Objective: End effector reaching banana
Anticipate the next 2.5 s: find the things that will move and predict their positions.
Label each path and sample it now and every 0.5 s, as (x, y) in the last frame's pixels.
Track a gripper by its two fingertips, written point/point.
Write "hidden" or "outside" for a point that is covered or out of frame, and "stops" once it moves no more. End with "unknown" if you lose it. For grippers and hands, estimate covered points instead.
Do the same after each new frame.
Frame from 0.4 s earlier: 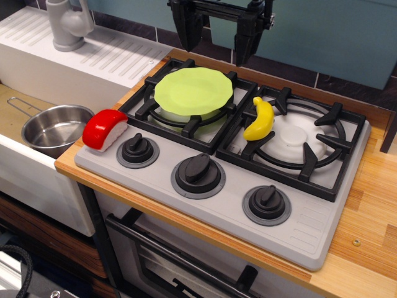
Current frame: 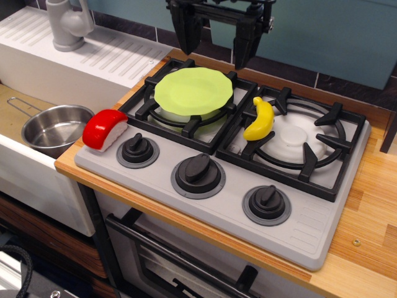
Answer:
black robot gripper: (189, 54)/(239, 69) (249, 88)/(301, 102) (256, 96)/(305, 110) (254, 111)/(303, 125) (251, 125)/(300, 140) (249, 137)/(298, 152)

